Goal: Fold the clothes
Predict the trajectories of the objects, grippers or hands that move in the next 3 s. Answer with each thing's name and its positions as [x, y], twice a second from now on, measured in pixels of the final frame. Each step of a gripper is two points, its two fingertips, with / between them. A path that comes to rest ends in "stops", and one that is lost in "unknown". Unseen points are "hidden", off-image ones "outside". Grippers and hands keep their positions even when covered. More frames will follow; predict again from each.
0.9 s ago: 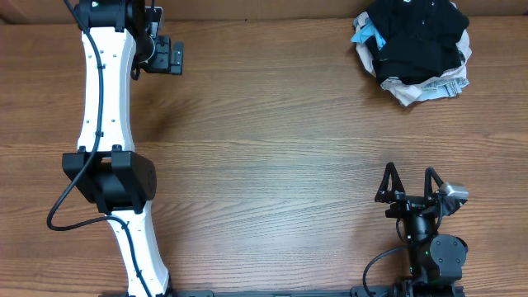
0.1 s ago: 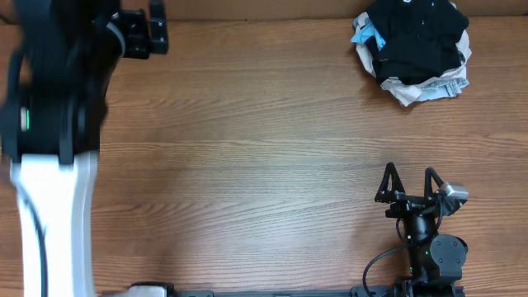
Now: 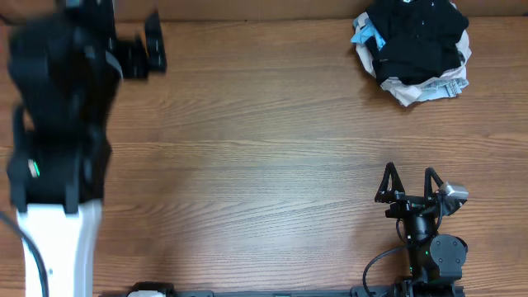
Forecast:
robot's left gripper: [85, 19]/[150, 22] [114, 144]/[164, 142] [129, 171]/[175, 169] [132, 175]/[177, 173] stops

